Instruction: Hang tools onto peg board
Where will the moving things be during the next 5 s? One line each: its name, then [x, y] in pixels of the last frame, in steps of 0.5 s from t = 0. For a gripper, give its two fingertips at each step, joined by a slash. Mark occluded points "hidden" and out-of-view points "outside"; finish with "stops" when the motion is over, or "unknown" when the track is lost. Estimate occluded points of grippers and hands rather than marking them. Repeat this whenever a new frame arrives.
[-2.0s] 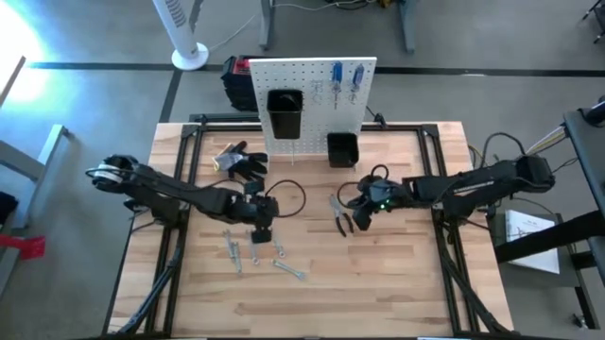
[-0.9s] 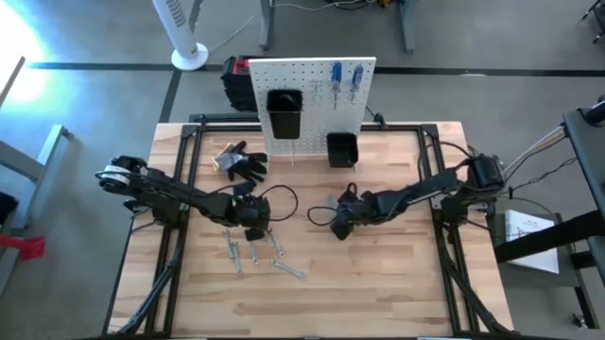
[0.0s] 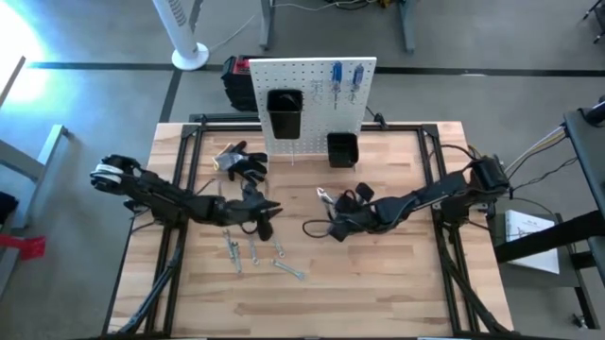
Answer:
black-handled pliers: [330, 204] [317, 202] [319, 197] [318, 195] [315, 191] [311, 186] [301, 157] [302, 114] [308, 90] [312, 82] [310, 81]
robot's left gripper: [281, 204]/[283, 208] [289, 191]/[291, 194] [304, 182]/[308, 190] [316, 179]/[319, 189] [317, 184]/[318, 185] [311, 178]/[311, 179] [303, 148]/[304, 149] [302, 106]/[303, 107] [316, 72]/[316, 73] [316, 64]/[317, 65] [314, 66]/[315, 67]
robot's right gripper: [336, 205]/[336, 205] [323, 201]/[323, 201] [324, 196]/[324, 196] [324, 194]/[324, 194] [329, 195]/[329, 195] [337, 197]/[337, 197] [360, 201]/[363, 199] [363, 207]/[365, 205] [364, 211]/[365, 209] [368, 212]/[370, 210] [368, 212]/[370, 210]

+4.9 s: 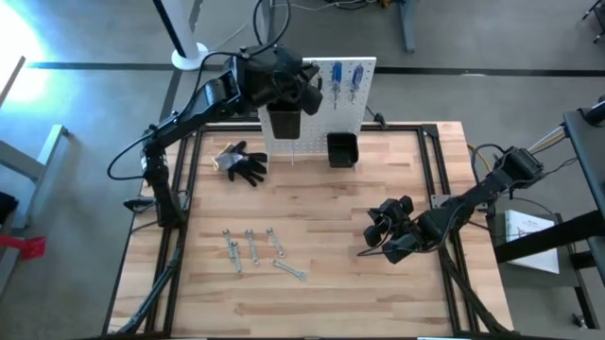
black-handled pliers: [310, 81] [310, 82] [312, 90] [313, 95] stops
robot's left gripper: [315, 65]/[315, 66] [312, 67]/[313, 68] [317, 76]/[317, 76] [314, 77]/[322, 83] [301, 65]/[311, 74] [282, 81]/[290, 90] [279, 144]/[283, 153] [274, 168]/[277, 177] [276, 164]/[279, 174] [285, 177]/[288, 187] [270, 180]/[272, 189]
robot's right gripper: [368, 212]/[370, 210] [368, 212]/[370, 210] [368, 212]/[370, 210] [368, 212]/[371, 210] [368, 212]/[371, 210] [368, 212]/[371, 209] [360, 212]/[364, 209] [340, 191]/[342, 189] [312, 198]/[313, 197] stops

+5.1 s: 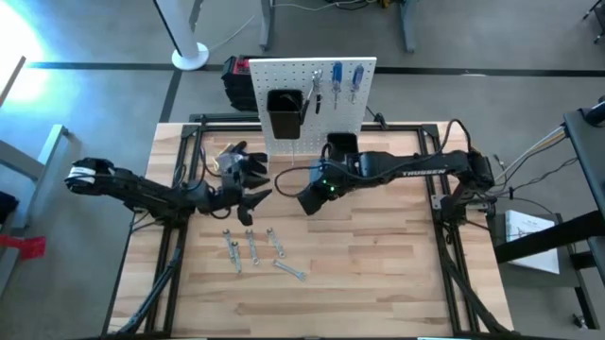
large silver wrench: [289, 270] [289, 270] [289, 270] [289, 270] [289, 270] [290, 268] [292, 260] [293, 252] [287, 239] [296, 236] [296, 234]
robot's left gripper: [270, 181]/[272, 190] [270, 200]/[272, 208] [271, 224]/[270, 233] [273, 244]/[271, 254] [275, 256]/[273, 265] [277, 258]/[275, 265] [277, 259]/[276, 263] [282, 246]/[281, 251] [283, 231]/[282, 235] [290, 230]/[289, 235] [289, 228]/[288, 230]
robot's right gripper: [310, 196]/[312, 195] [324, 189]/[327, 187] [329, 222]/[331, 220] [309, 237]/[309, 236] [307, 233]/[307, 232] [307, 231]/[307, 230] [310, 231]/[310, 230] [307, 231]/[308, 230] [301, 246]/[301, 238] [302, 249]/[302, 243] [300, 242]/[300, 242]

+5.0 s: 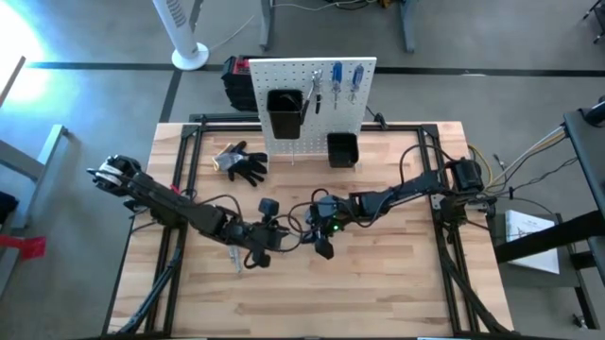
large silver wrench: [297, 235] [292, 218] [291, 204] [290, 189] [292, 180] [293, 175] [293, 174] [294, 174] [294, 174] [294, 171] [294, 168]
robot's left gripper: [289, 228]/[289, 231] [270, 211]/[270, 214] [264, 204]/[264, 207] [266, 207]/[267, 209] [266, 207]/[267, 210] [266, 208]/[266, 210] [265, 208]/[266, 210] [265, 208]/[266, 211] [265, 209]/[265, 211] [264, 209]/[265, 212] [261, 224]/[261, 226]
robot's right gripper: [301, 243]/[301, 243] [294, 223]/[294, 223] [295, 204]/[295, 204] [289, 197]/[289, 197] [290, 186]/[290, 186] [291, 183]/[291, 183] [292, 183]/[293, 183] [291, 190]/[293, 189] [293, 199]/[297, 197] [303, 209]/[306, 206] [298, 219]/[298, 219]

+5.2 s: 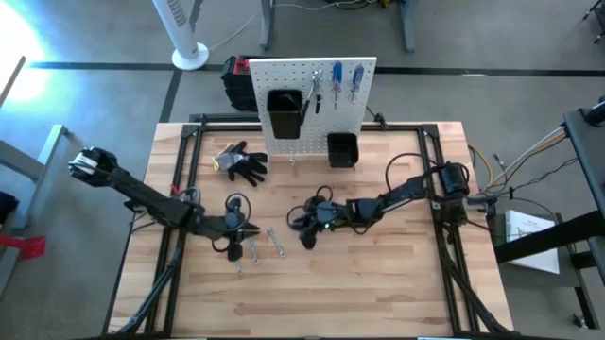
silver wrench: [251, 246] [251, 246] [251, 246] [251, 246] [251, 249] [261, 246] [271, 242] [282, 238] [287, 211] [287, 204] [294, 209]
robot's left gripper: [260, 231]/[260, 233] [259, 246]/[259, 248] [262, 252]/[262, 254] [254, 252]/[253, 255] [255, 257]/[252, 263] [257, 255]/[252, 261] [260, 258]/[260, 259] [283, 238]/[283, 238] [284, 202]/[284, 202] [290, 208]/[290, 208] [296, 210]/[296, 210]
robot's right gripper: [292, 226]/[294, 223] [278, 255]/[281, 243] [283, 249]/[284, 246] [284, 243]/[286, 238] [290, 244]/[292, 229] [304, 231]/[307, 217] [310, 224]/[314, 211] [311, 230]/[314, 219] [305, 228]/[308, 216] [290, 216]/[293, 203] [291, 215]/[291, 214]

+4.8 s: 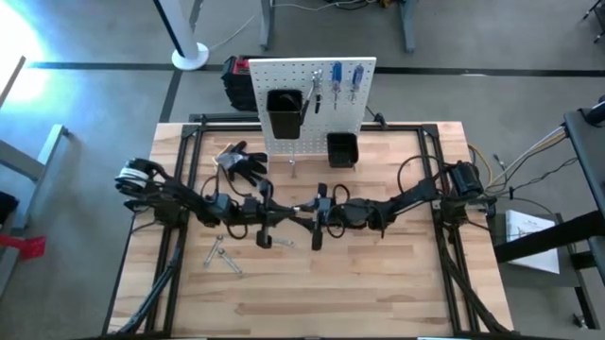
silver wrench: [294, 211] [295, 206] [294, 189] [292, 177] [288, 178] [290, 175] [292, 173] stops
robot's left gripper: [296, 211]/[296, 211] [294, 207]/[294, 207] [280, 197]/[280, 197] [270, 194]/[270, 194] [268, 199]/[268, 199] stops
robot's right gripper: [290, 216]/[291, 208] [291, 213]/[291, 213] [293, 194]/[293, 194] [291, 187]/[291, 187] [285, 189]/[285, 189] [289, 187]/[289, 187] [292, 181]/[292, 181] [291, 183]/[293, 181] [291, 179]/[295, 175] [293, 185]/[296, 181] [289, 175]/[289, 175]

